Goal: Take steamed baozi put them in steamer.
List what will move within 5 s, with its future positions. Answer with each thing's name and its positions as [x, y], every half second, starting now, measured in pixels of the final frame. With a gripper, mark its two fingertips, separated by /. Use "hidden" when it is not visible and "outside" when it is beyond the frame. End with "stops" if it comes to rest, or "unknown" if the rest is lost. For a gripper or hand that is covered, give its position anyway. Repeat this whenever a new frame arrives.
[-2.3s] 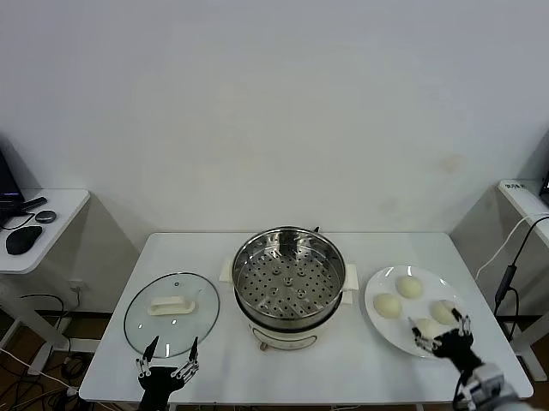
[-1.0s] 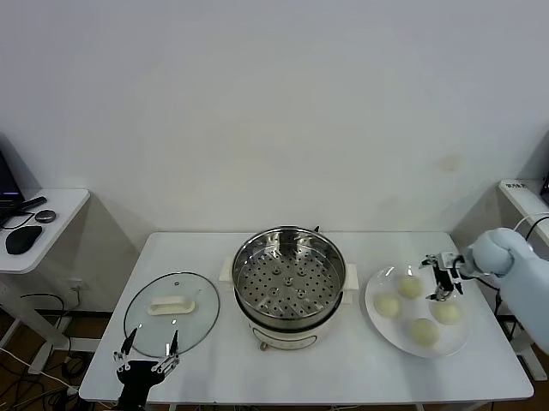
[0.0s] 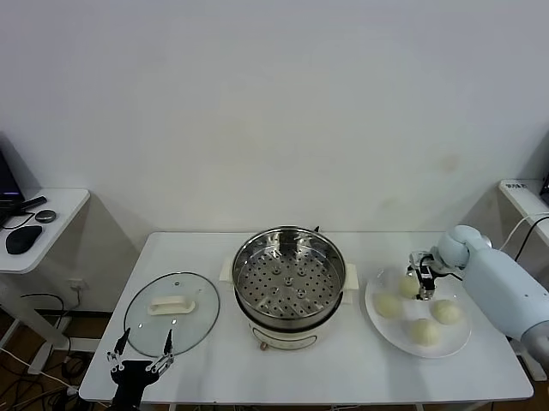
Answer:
white baozi: [410, 287] [407, 285] [401, 244] [331, 242] [285, 248] [286, 252] stops
robot's left gripper: [129, 328]/[169, 330] [131, 329]/[171, 330] [136, 322]/[176, 325] [127, 320]/[168, 322] [117, 317]/[160, 317] [115, 316]/[158, 317] [113, 316]/[156, 316] [116, 311]/[159, 313] [119, 307]/[161, 309] [119, 309]/[162, 312] [115, 313]/[158, 315]
robot's right gripper: [407, 276]/[413, 298] [407, 275]/[411, 290] [388, 227]/[394, 244] [305, 221]/[318, 237] [274, 248]/[292, 256] [279, 252]/[297, 256] [273, 245]/[303, 253] [312, 222]/[339, 245] [385, 241]/[400, 271] [398, 277]/[411, 308] [391, 289]/[402, 319]

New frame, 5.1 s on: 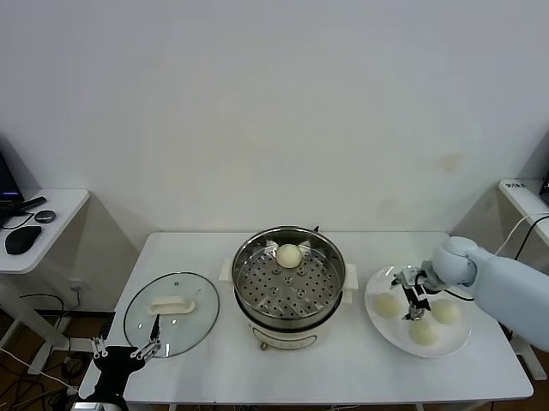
white baozi: [388, 305] [387, 304] [388, 298] [381, 270] [348, 244] [305, 258] [262, 271] [259, 273] stops
robot's left gripper: [114, 313]/[157, 315] [110, 313]/[153, 315] [110, 314]/[153, 315] [112, 309]/[155, 311] [109, 303]/[152, 304] [104, 301]/[148, 302] [102, 299]/[147, 300] [102, 298]/[147, 299] [103, 295]/[148, 297] [106, 298]/[150, 300] [103, 301]/[146, 303]
robot's right gripper: [390, 288]/[400, 317] [381, 289]/[390, 317] [382, 295]/[387, 310] [387, 260]/[391, 275] [331, 230]/[334, 247] [281, 255]/[284, 272] [261, 264]/[263, 281] [256, 261]/[258, 285] [279, 240]/[286, 272] [366, 247]/[382, 278] [420, 283]/[436, 315]

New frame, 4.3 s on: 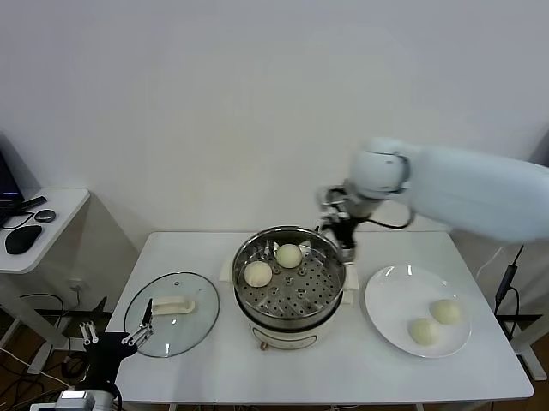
white baozi: [424, 331] [424, 331] [424, 331] [424, 331] [424, 331] [423, 326] [407, 296] [346, 254] [300, 278] [282, 296] [281, 301]
robot's left gripper: [104, 297]/[148, 299] [104, 300]/[148, 301] [100, 303]/[144, 304] [98, 304]/[142, 305] [97, 304]/[141, 305] [98, 304]/[142, 305] [100, 298]/[144, 300] [97, 296]/[142, 297] [88, 298]/[135, 298] stops
robot's right gripper: [328, 240]/[341, 272] [407, 266]/[424, 298] [422, 297]/[437, 330] [423, 309]/[435, 341] [421, 317]/[431, 345] [420, 322]/[425, 339] [409, 284]/[414, 299] [335, 247]/[346, 262] [287, 278]/[304, 288] [272, 298]/[291, 302] [270, 283]/[303, 289]

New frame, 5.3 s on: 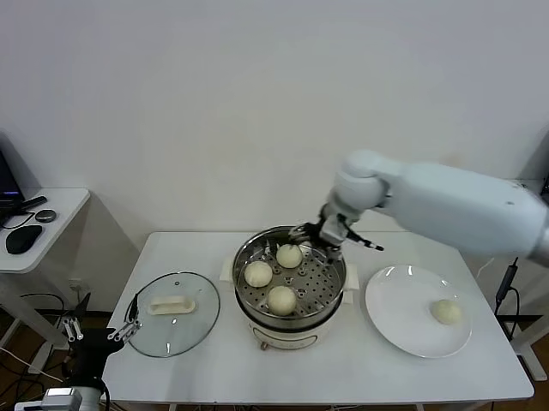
white baozi: [445, 312] [445, 312] [445, 312] [445, 312] [445, 311] [444, 309] [433, 271] [353, 235] [315, 263] [315, 277] [316, 278]
robot's left gripper: [87, 294]/[133, 294] [95, 292]/[140, 295] [102, 297]/[145, 300] [99, 300]/[143, 302] [98, 300]/[142, 301] [98, 300]/[142, 301] [104, 295]/[148, 298] [110, 293]/[153, 296] [103, 293]/[146, 295] stops
robot's right gripper: [295, 249]/[325, 267] [390, 243]/[407, 273] [434, 270]/[448, 301] [448, 291]/[459, 321] [443, 296]/[452, 325] [442, 300]/[447, 318] [430, 264]/[434, 279] [349, 229]/[353, 247] [316, 256]/[319, 273] [315, 270]/[317, 286] [316, 257]/[318, 288]

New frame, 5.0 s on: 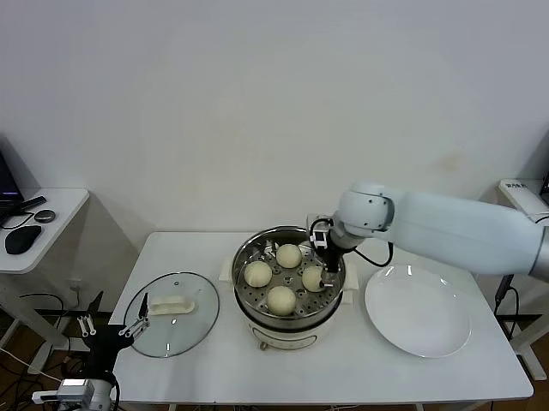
glass lid with cream handle: [172, 314] [172, 314] [172, 314] [172, 314] [172, 314] [172, 314] [172, 314] [166, 311] [156, 306] [146, 301] [165, 276]
robot's left gripper: [101, 292]/[144, 294] [100, 291]/[144, 293] [105, 294]/[149, 296] [99, 301]/[143, 307] [124, 303]/[148, 320] [161, 290]/[169, 310] [169, 284]/[173, 303] [172, 279]/[175, 296] [170, 286]/[171, 291] [156, 279]/[157, 281] [137, 241]/[139, 243]
robot's right gripper: [316, 257]/[318, 288] [322, 237]/[317, 270] [326, 198]/[305, 228] [423, 271]/[387, 283] [467, 313]/[427, 316] [478, 322]/[437, 321] [476, 325]/[435, 322] [471, 327]/[431, 326] [464, 325]/[424, 324] [458, 320]/[418, 321] [444, 321]/[406, 324]

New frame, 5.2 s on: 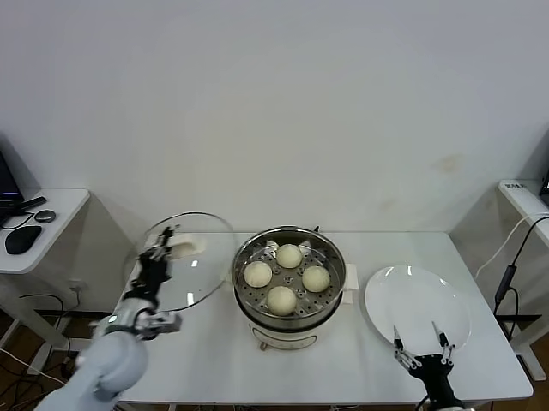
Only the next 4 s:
glass lid with cream handle: [180, 261] [248, 263] [279, 264] [284, 268] [288, 272] stops
robot's left gripper: [166, 229]/[168, 232] [241, 228]/[242, 231] [274, 228]/[275, 231] [286, 236]/[286, 239] [288, 239]/[288, 242] [290, 241]/[290, 245] [282, 238]/[287, 256] [217, 256]/[253, 278] [164, 327]/[205, 331]
robot's right gripper: [438, 322]/[400, 325] [425, 323]/[388, 328] [422, 324]/[385, 329] [420, 324]/[384, 329] [419, 325]/[383, 330] [419, 325]/[383, 330] [418, 326]/[382, 331] [419, 326]/[383, 332] [421, 334]/[385, 340]

